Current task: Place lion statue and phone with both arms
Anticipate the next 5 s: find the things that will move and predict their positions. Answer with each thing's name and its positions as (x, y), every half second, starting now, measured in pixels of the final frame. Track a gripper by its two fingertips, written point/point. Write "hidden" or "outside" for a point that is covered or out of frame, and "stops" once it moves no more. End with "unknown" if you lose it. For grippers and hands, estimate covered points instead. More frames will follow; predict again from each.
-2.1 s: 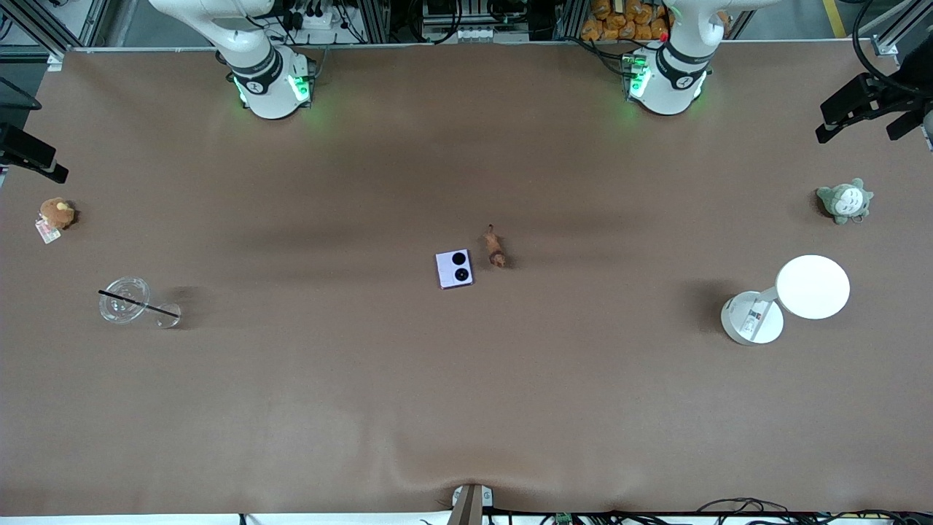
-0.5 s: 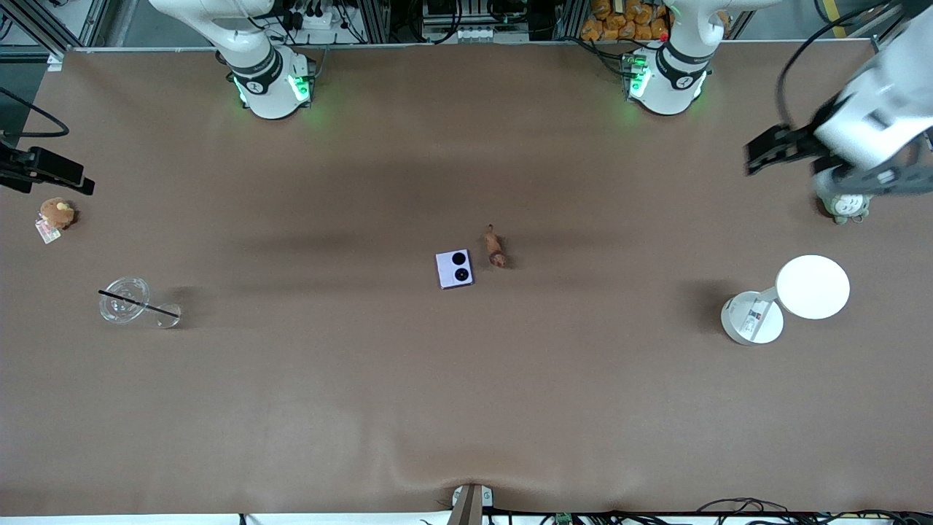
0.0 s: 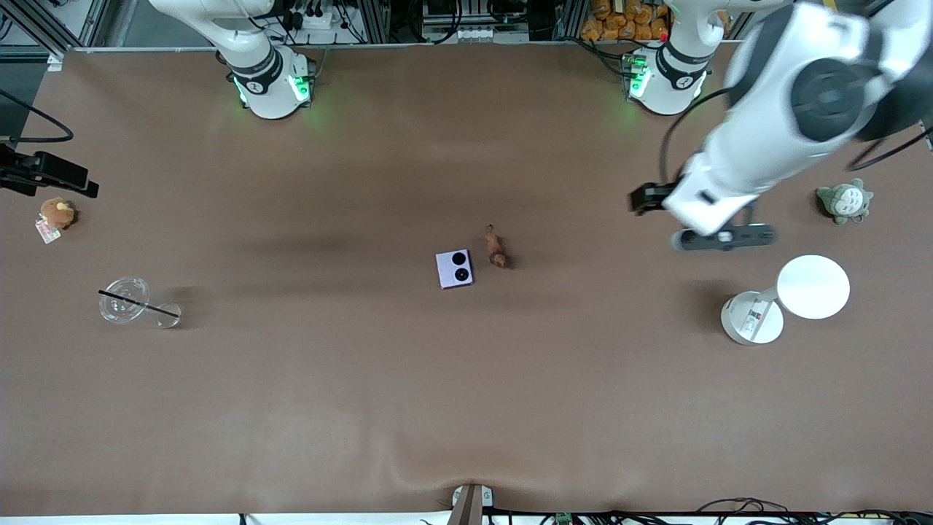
robot's left gripper: (638, 213)/(691, 209) (560, 227)/(608, 219) (533, 232)/(578, 221) (504, 236)/(545, 222) (480, 240)/(519, 225) (473, 241)/(510, 227) (472, 246)/(509, 233) (478, 252)/(508, 243) (480, 258)/(508, 250) (485, 259)/(506, 253) (489, 259)/(503, 255)
robot's right gripper: (39, 191)/(96, 192) (41, 191)/(97, 193) (43, 193)/(99, 194) (72, 203)/(127, 202) (170, 231)/(222, 221) (254, 268)/(297, 257) (309, 281)/(351, 274) (298, 285)/(340, 276) (306, 281)/(348, 273) (347, 279)/(388, 274) (367, 279)/(408, 275)

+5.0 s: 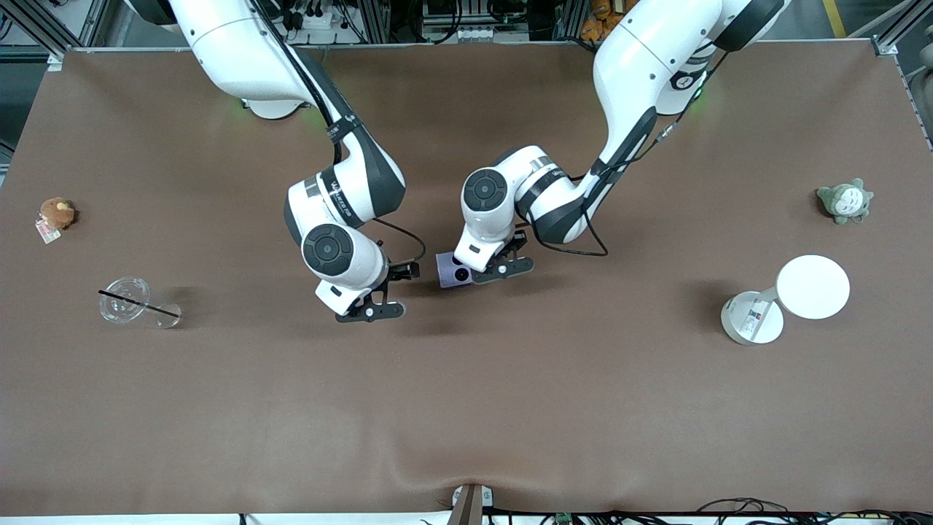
lavender flip phone: (453, 268) (453, 268) (453, 268) (453, 268) (453, 268) (453, 268) (453, 268) (445, 272) (387, 297) (317, 302) (255, 302)
robot's left gripper: (489, 259)/(503, 255) (495, 267)/(510, 263) (536, 274)/(552, 270) (581, 274)/(598, 272) (613, 274)/(630, 272) (643, 277)/(661, 275) (662, 287)/(679, 286) (673, 299)/(690, 299) (692, 309)/(709, 310) (699, 319)/(716, 320) (696, 321)/(715, 322)
robot's right gripper: (367, 279)/(408, 275) (387, 276)/(427, 271) (400, 275)/(439, 270) (420, 269)/(457, 264) (428, 267)/(464, 262) (432, 266)/(468, 261) (434, 266)/(471, 262) (436, 266)/(471, 262) (399, 276)/(432, 278) (283, 283)/(319, 289) (237, 290)/(270, 294)

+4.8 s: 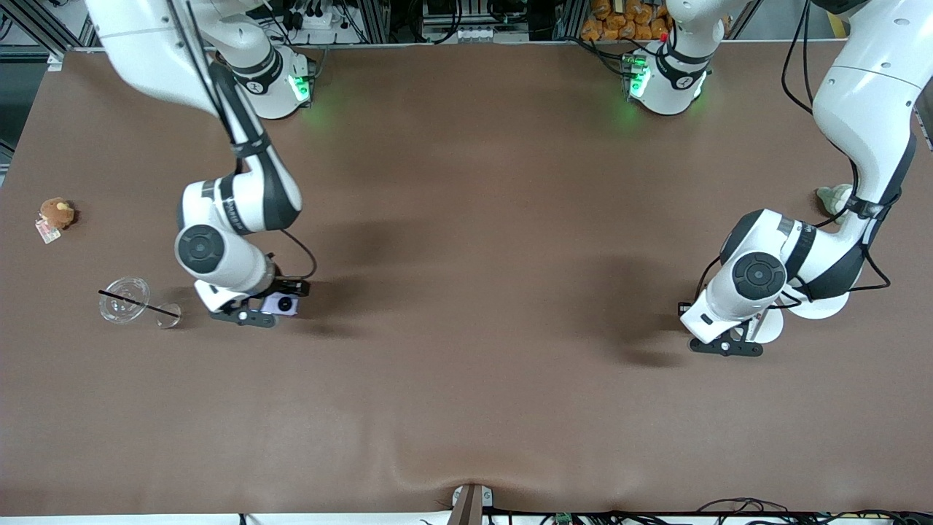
lavender flip phone: (280, 302) (230, 302) stops
robot's left gripper: (697, 321)/(714, 322) (690, 321)/(723, 323) (690, 321)/(735, 324) (688, 307)/(736, 308) (692, 286)/(744, 287) (715, 260)/(772, 260) (744, 240)/(805, 236) (764, 217)/(828, 210) (793, 193)/(858, 186) (799, 163)/(863, 153) (795, 130)/(857, 121)
robot's right gripper: (267, 287)/(300, 292) (219, 290)/(251, 294) (218, 291)/(249, 295) (209, 293)/(245, 297) (206, 297)/(244, 301) (142, 300)/(189, 300) (45, 212)/(102, 211) (33, 173)/(90, 174) (45, 172)/(102, 172) (37, 171)/(96, 172) (32, 170)/(92, 171)

